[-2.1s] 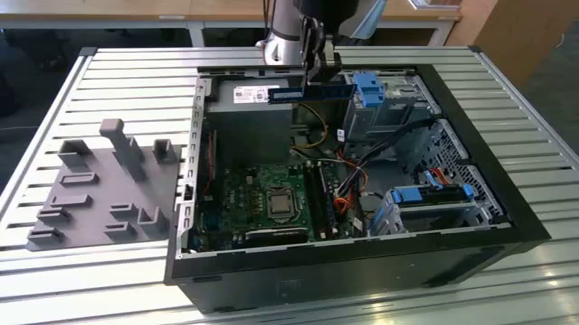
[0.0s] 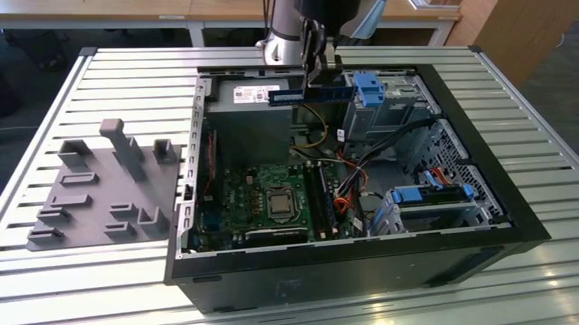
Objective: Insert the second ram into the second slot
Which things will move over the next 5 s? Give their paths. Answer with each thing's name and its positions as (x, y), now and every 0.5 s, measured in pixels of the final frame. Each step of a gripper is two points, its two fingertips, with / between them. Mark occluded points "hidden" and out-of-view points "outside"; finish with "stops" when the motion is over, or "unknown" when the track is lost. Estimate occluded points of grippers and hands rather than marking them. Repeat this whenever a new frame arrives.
blue RAM stick: (311, 96) (312, 96) (313, 99) (314, 102) (314, 103) (314, 105) (315, 106) (315, 108) stops
gripper: (310, 95)/(311, 96) (311, 95)/(311, 97) (312, 100)/(312, 102) (312, 101)/(312, 102) (312, 102)/(313, 104) (313, 104)/(313, 105) (313, 105)/(313, 107) (313, 107)/(314, 108) stops

